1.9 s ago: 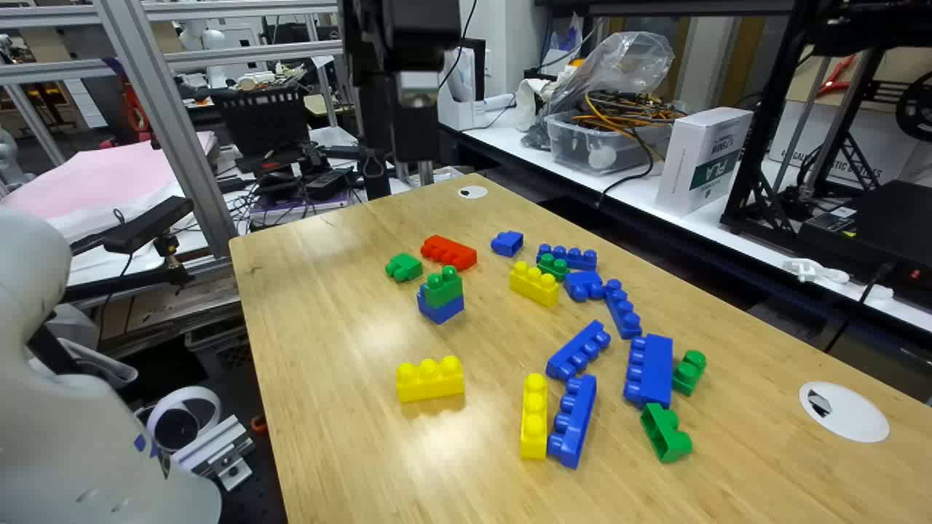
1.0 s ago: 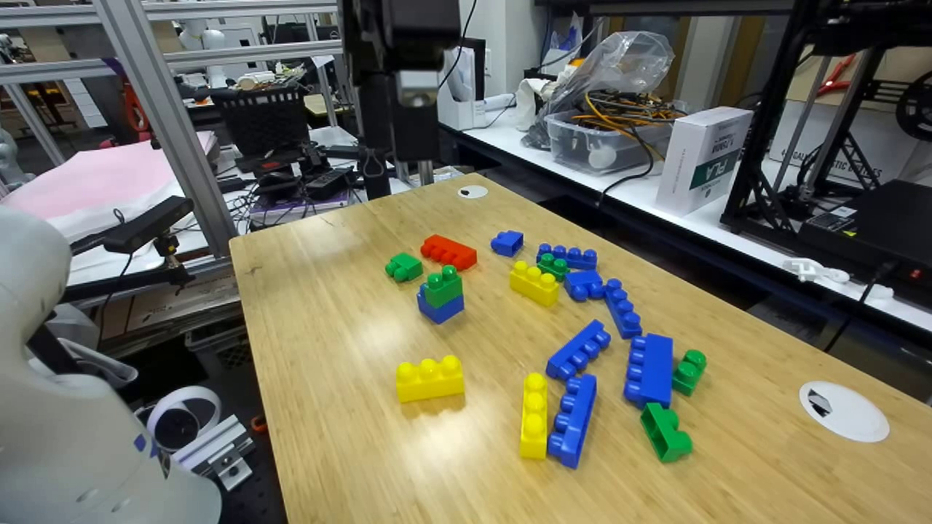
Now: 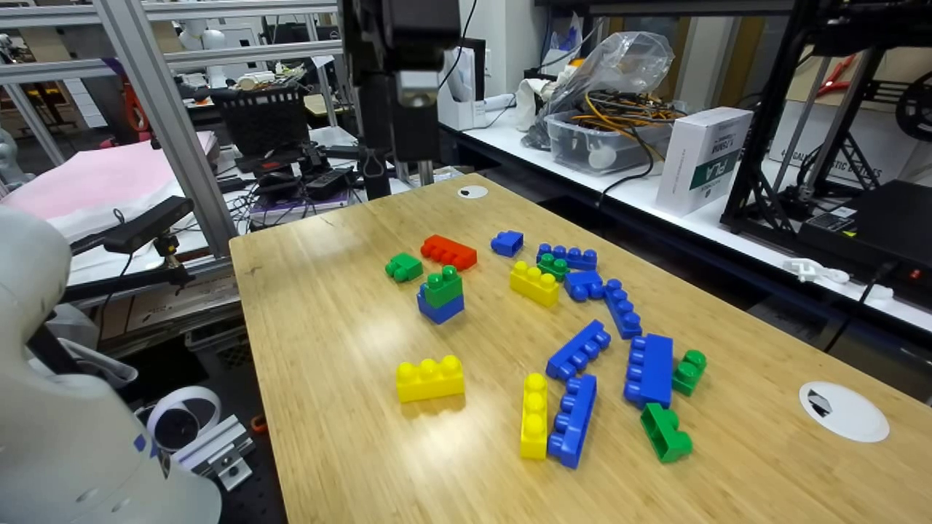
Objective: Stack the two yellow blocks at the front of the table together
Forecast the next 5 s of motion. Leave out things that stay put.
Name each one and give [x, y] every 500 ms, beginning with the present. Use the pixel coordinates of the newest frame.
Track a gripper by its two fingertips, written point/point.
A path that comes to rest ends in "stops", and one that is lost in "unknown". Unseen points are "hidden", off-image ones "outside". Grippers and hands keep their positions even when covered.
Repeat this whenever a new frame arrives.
gripper: [425, 158]/[386, 148] [479, 195]/[425, 177] [557, 258]/[478, 233] [571, 286]/[485, 264] [580, 317]/[497, 295] [579, 328]/[496, 305] [565, 338]/[488, 316] [564, 369]/[490, 351] [567, 383]/[496, 368] [564, 396]/[496, 383] [568, 398]/[501, 390]

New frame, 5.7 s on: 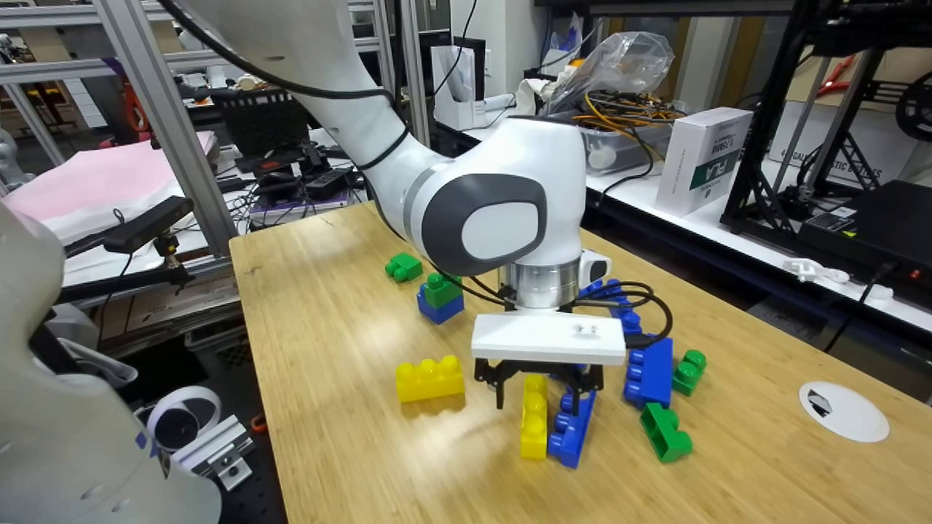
yellow toy block: [534, 416] [534, 416] [534, 416] [534, 412] [515, 390] [464, 357] [434, 340] [418, 339] [420, 339] [420, 343] [420, 346]
gripper: [571, 408]/[504, 404] [567, 408]/[502, 405] [556, 415]/[516, 413] [549, 415]/[525, 413] [534, 393]/[508, 385] [471, 357]/[452, 345] [440, 343]/[429, 327] [418, 347]/[413, 330] [421, 348]/[419, 330] [419, 354]/[418, 337] [419, 356]/[419, 339]

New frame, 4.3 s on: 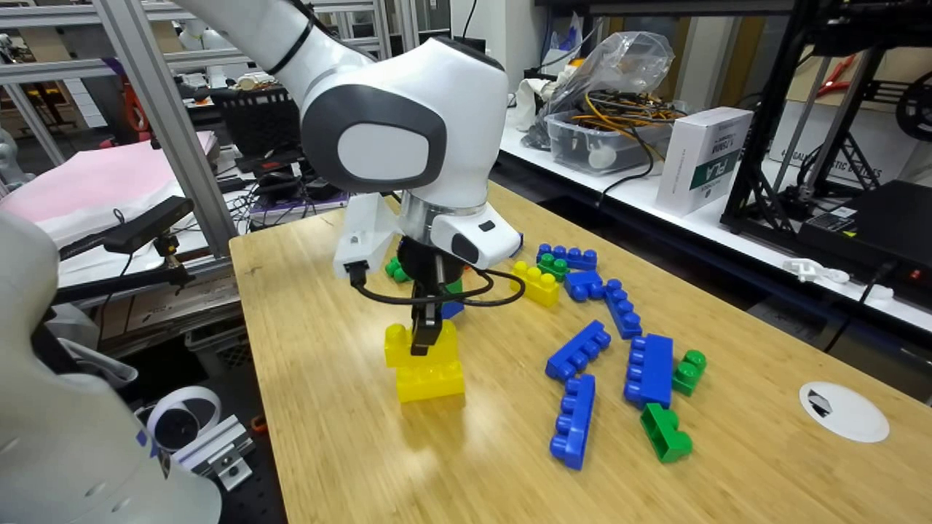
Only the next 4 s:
yellow toy block: [421, 342] [419, 346] [421, 346] [429, 353] [428, 367] stops
gripper: [420, 352]/[419, 335] [418, 356]/[418, 339] [420, 356]/[420, 339] [428, 359]/[426, 343] [427, 373]/[425, 357] [429, 374]/[426, 356] [450, 363]/[441, 324] [453, 338]/[439, 295] [440, 326]/[418, 282]

